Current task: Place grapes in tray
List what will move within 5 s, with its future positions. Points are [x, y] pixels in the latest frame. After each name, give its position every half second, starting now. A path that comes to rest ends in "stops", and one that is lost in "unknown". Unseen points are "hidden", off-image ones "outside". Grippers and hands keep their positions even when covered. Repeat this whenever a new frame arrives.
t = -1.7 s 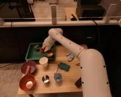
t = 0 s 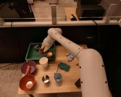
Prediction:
dark red grapes: [44, 52] [44, 53] [44, 54] stops

